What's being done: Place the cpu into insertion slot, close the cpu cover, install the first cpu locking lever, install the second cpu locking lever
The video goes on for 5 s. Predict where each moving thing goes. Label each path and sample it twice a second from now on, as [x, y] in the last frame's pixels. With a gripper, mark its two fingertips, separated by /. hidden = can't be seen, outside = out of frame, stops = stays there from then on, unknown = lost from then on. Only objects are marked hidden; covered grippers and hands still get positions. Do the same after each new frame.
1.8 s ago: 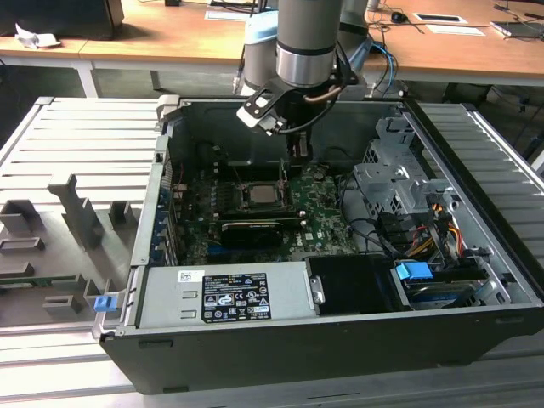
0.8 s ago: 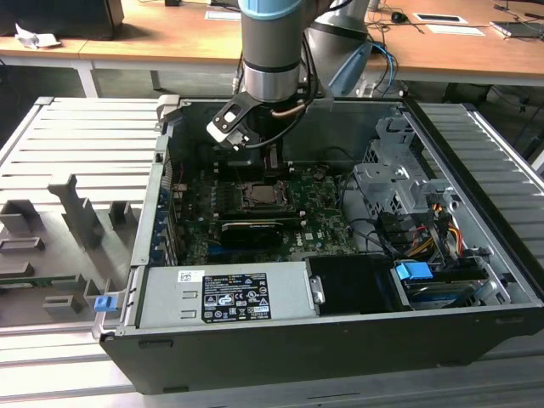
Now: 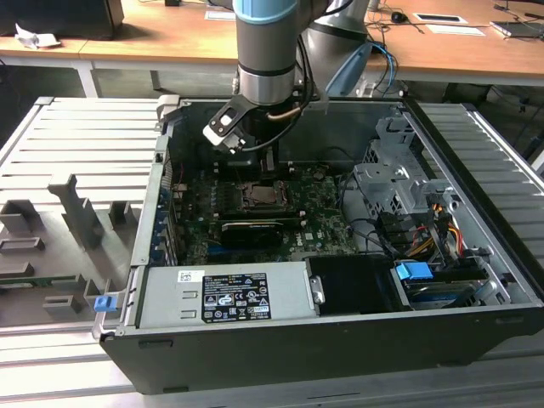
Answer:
gripper: [266, 188]/[266, 187] [266, 182]/[266, 182] [266, 175]/[266, 175] [267, 171]/[267, 171] stops

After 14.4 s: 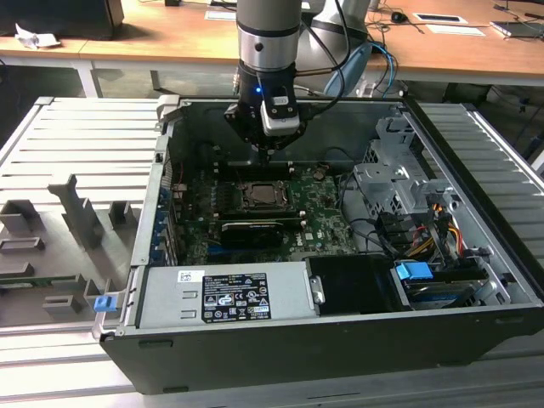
gripper: [264, 166]/[263, 166] [263, 166]/[263, 166] [263, 166]/[263, 165] [263, 165]/[263, 165] [262, 165]/[262, 165] [262, 165]/[261, 165] [261, 165]/[261, 165] [259, 165]/[259, 165] [257, 165]/[256, 165] stops

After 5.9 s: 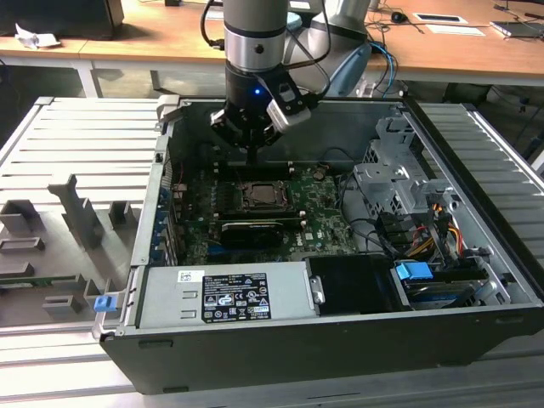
gripper: [250, 166]/[250, 166] [248, 166]/[248, 166] [244, 166]/[244, 166] [242, 166]/[241, 166] [239, 166]/[239, 166] [234, 166]/[233, 166] [227, 168]/[227, 168] [224, 169]/[223, 169] [223, 166]/[223, 166] stops

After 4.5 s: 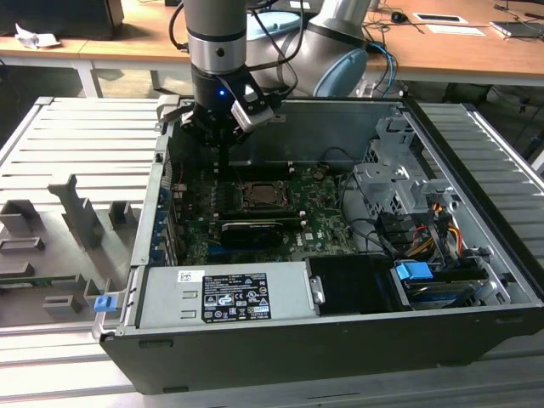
gripper: [223, 164]/[223, 164] [223, 164]/[223, 164] [226, 164]/[225, 164] [228, 164]/[228, 164] [230, 164]/[230, 164] [232, 164]/[231, 164] [233, 164]/[233, 164] [235, 164]/[234, 164] stops

